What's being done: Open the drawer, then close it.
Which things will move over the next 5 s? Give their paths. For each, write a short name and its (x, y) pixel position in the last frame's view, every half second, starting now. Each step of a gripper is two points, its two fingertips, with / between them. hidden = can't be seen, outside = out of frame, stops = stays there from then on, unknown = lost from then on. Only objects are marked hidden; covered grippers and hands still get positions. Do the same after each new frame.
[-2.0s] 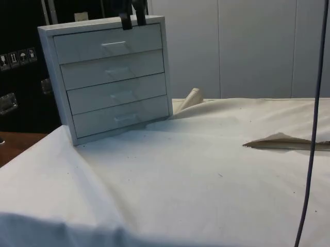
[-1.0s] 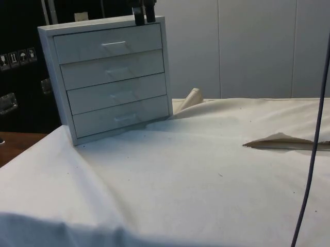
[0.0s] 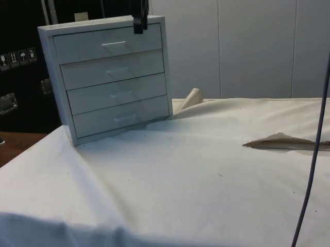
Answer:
black robot gripper: (138, 33)/(144, 29) (140, 35)/(141, 30) (141, 37)/(138, 32) (141, 37)/(135, 31) (135, 45)/(127, 36) (130, 47)/(121, 37) (125, 50)/(115, 38) (124, 51)/(114, 38) (123, 52)/(112, 38) (123, 53)/(113, 41) (121, 55)/(115, 46)

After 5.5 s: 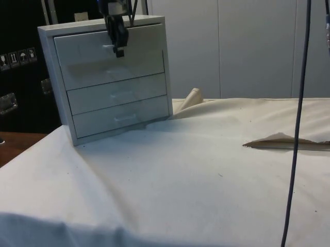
white drawer with handle: (109, 44) (110, 45) (110, 46) (110, 43) (111, 41) (112, 42) (114, 44) (116, 47) (118, 48) (120, 50) (122, 52)
black robot gripper: (120, 56)/(117, 51) (119, 55)/(117, 51) (119, 56)/(117, 52) (119, 52)/(117, 49) (120, 49)/(118, 46) (121, 51)/(119, 47) (124, 54)/(122, 50) (128, 58)/(126, 54) (131, 61)/(129, 57) (135, 64)/(133, 60) (138, 66)/(136, 62)

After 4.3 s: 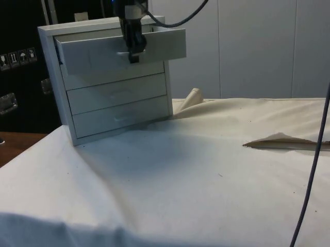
white drawer with handle: (120, 49) (121, 51) (122, 52) (121, 51) (120, 48) (120, 58) stops
black robot gripper: (134, 62)/(132, 58) (138, 66)/(136, 62) (139, 67)/(137, 63) (138, 66)/(136, 62) (137, 59)/(135, 55) (137, 61)/(132, 52) (141, 71)/(130, 51) (145, 89)/(131, 62) (145, 106)/(131, 78) (141, 103)/(136, 92) (139, 91)/(137, 87)

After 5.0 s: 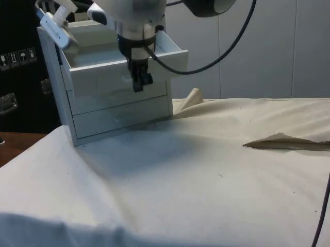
white drawer with handle: (120, 60) (120, 60) (119, 58) (118, 56) (116, 51) (114, 46) (111, 44) (109, 43) stops
black robot gripper: (139, 91)/(137, 87) (137, 79)/(135, 76) (133, 73)/(132, 70) (129, 65)/(127, 62) (124, 55)/(122, 51) (119, 44)/(118, 41) (113, 42)/(112, 39) (110, 41)/(109, 38) (109, 39)/(108, 36) (108, 36)/(107, 33) (108, 34)/(107, 31)

